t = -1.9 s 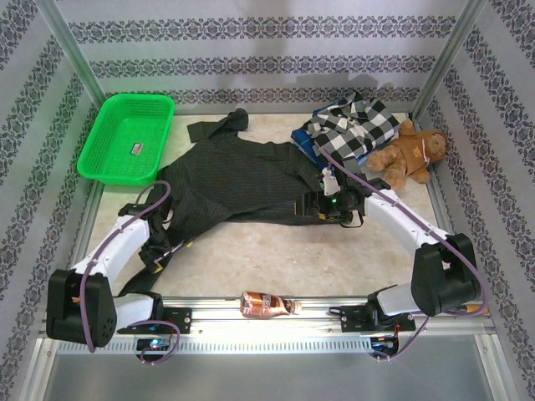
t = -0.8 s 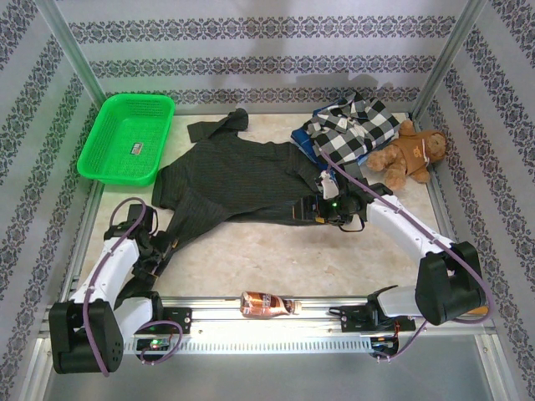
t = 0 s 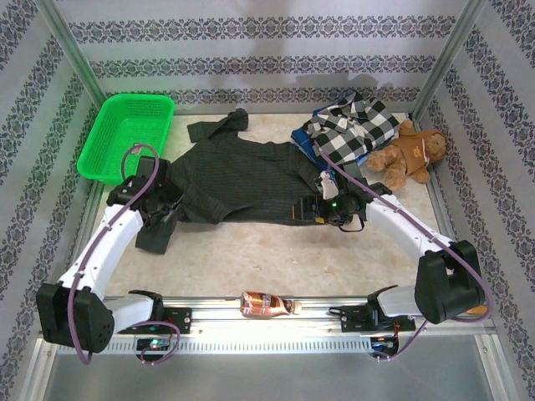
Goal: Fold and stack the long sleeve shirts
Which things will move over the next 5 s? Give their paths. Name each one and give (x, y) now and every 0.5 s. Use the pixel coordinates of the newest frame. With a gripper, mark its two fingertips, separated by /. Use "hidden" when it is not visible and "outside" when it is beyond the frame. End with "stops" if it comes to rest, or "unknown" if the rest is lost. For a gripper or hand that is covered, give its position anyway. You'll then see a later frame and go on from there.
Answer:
robot's left gripper: (164, 192)/(164, 191) (188, 134)/(188, 134) (200, 118)/(202, 117) (182, 135)/(212, 130) (170, 185)/(182, 182) (153, 220)/(162, 218) (149, 203)/(167, 193) (169, 186)/(183, 186) (168, 196)/(181, 198) (173, 194)/(184, 197) (176, 197)/(177, 197)
robot's right gripper: (304, 210)/(327, 213) (304, 211)/(327, 214) (307, 213)/(331, 216) (305, 214)/(328, 217) (309, 200)/(330, 202) (326, 204)/(344, 204) (332, 209)/(352, 209) stops

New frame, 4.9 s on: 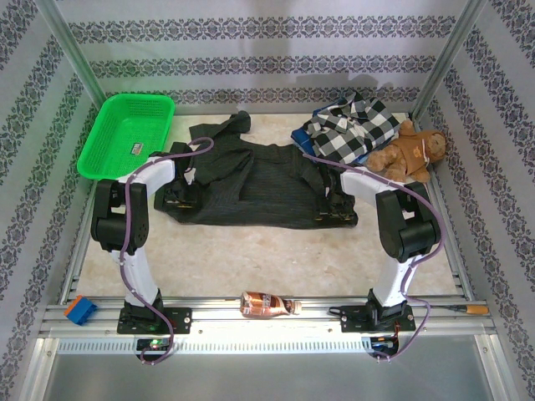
dark pinstriped long sleeve shirt: (246, 183) (246, 192) (246, 200) (247, 206) stops
robot's left gripper: (177, 196)/(179, 197) (159, 206)/(160, 206) (159, 231)/(161, 231) (150, 217)/(171, 205) (175, 206)/(191, 192) (184, 200)/(193, 190) (191, 180)/(191, 180) (224, 178)/(224, 178) (227, 129)/(227, 128) (263, 115)/(263, 115) (246, 133)/(246, 133)
robot's right gripper: (333, 212)/(353, 211) (335, 211)/(352, 211) (336, 218)/(354, 218) (335, 222)/(360, 222) (314, 198)/(345, 194) (313, 202)/(344, 198) (311, 200)/(341, 196) (313, 190)/(342, 188) (316, 193)/(345, 192) (318, 198)/(347, 198) (317, 199)/(345, 200)

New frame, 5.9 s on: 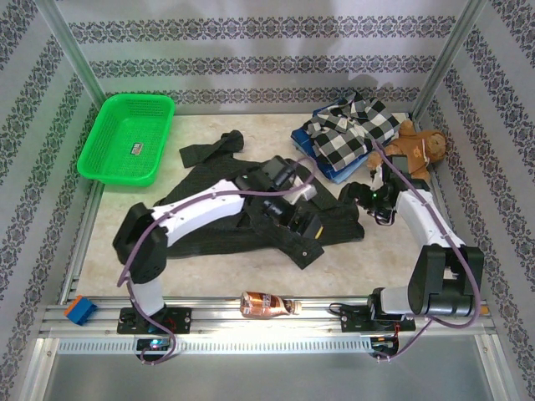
dark pinstriped long sleeve shirt: (249, 208) (249, 208) (249, 208) (249, 208) (249, 208) (249, 208) (246, 207) (238, 204) stops
robot's left gripper: (296, 209)/(316, 224) (199, 150)/(225, 148) (204, 174)/(219, 172) (191, 187)/(214, 183) (179, 208)/(207, 197) (167, 199)/(195, 187) (156, 207)/(184, 193) (159, 212)/(186, 197) (161, 223)/(186, 207) (164, 227)/(189, 210) (162, 221)/(186, 205)
robot's right gripper: (356, 199)/(383, 211) (314, 238)/(340, 244) (310, 253)/(332, 256) (327, 250)/(327, 250) (311, 222)/(317, 222) (308, 242)/(326, 243) (312, 239)/(314, 239) (287, 186)/(288, 186) (290, 214)/(291, 214) (269, 211)/(293, 211) (315, 225)/(335, 233)

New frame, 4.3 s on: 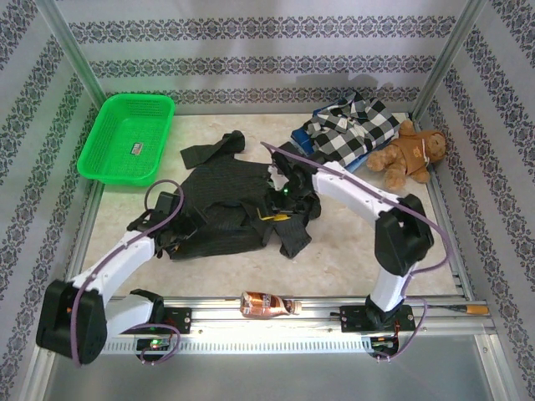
dark pinstriped long sleeve shirt: (237, 205) (238, 203) (237, 204) (237, 205) (241, 204) (239, 210) (235, 216) (233, 217) stops
robot's left gripper: (165, 227)/(191, 211) (162, 222)/(186, 206) (160, 222)/(184, 206) (154, 225)/(179, 209) (148, 230)/(174, 214) (146, 234)/(172, 218) (125, 254)/(151, 236) (136, 244)/(161, 225) (152, 238)/(179, 223) (155, 234)/(180, 220) (152, 231)/(175, 219)
robot's right gripper: (272, 210)/(284, 210) (320, 209)/(346, 217) (306, 229)/(322, 235) (329, 215)/(329, 215) (361, 199)/(361, 199) (364, 185)/(364, 185) (332, 235)/(350, 239) (350, 218)/(367, 225) (347, 214)/(349, 215) (358, 176)/(359, 176) (349, 190)/(359, 191)

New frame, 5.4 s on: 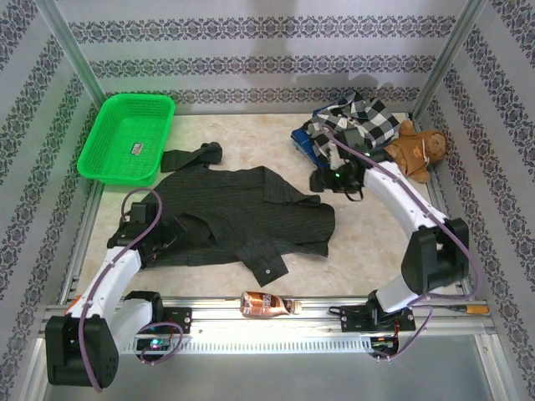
robot's left gripper: (140, 239)/(167, 223) (146, 243)/(172, 228) (145, 251)/(171, 235) (141, 256)/(167, 238) (140, 256)/(166, 238) (147, 210)/(177, 196) (284, 187)/(308, 210) (315, 209)/(325, 239) (313, 224)/(320, 253) (311, 225)/(312, 228) (302, 202)/(302, 203)
robot's right gripper: (326, 181)/(349, 182) (270, 193)/(288, 184) (274, 186)/(280, 182) (293, 167)/(293, 167) (302, 129)/(307, 128) (312, 146)/(339, 142) (375, 208)/(401, 225) (370, 205)/(393, 224) (367, 203)/(389, 223) (363, 209)/(384, 229) (342, 226)/(359, 242)

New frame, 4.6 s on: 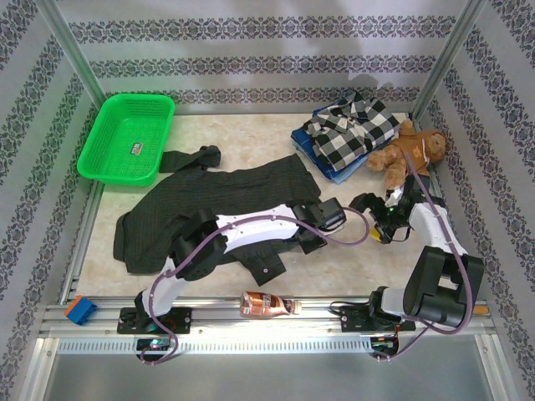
robot's left gripper: (309, 223)/(309, 223) (300, 197)/(300, 198) (302, 196)/(302, 196) (302, 195)/(302, 196) (300, 197)/(301, 197) (300, 201)/(300, 202) (317, 222)/(318, 222) (311, 207)/(334, 225) (166, 222)/(196, 211) (153, 244)/(182, 229) (147, 248)/(175, 231)
robot's right gripper: (361, 213)/(382, 233) (342, 233)/(352, 244) (317, 238)/(329, 246) (314, 215)/(327, 221) (332, 205)/(334, 205) (340, 191)/(343, 191) (368, 196)/(382, 200) (367, 200)/(384, 211) (323, 229)/(338, 234) (332, 229)/(352, 233) (301, 255)/(319, 254)

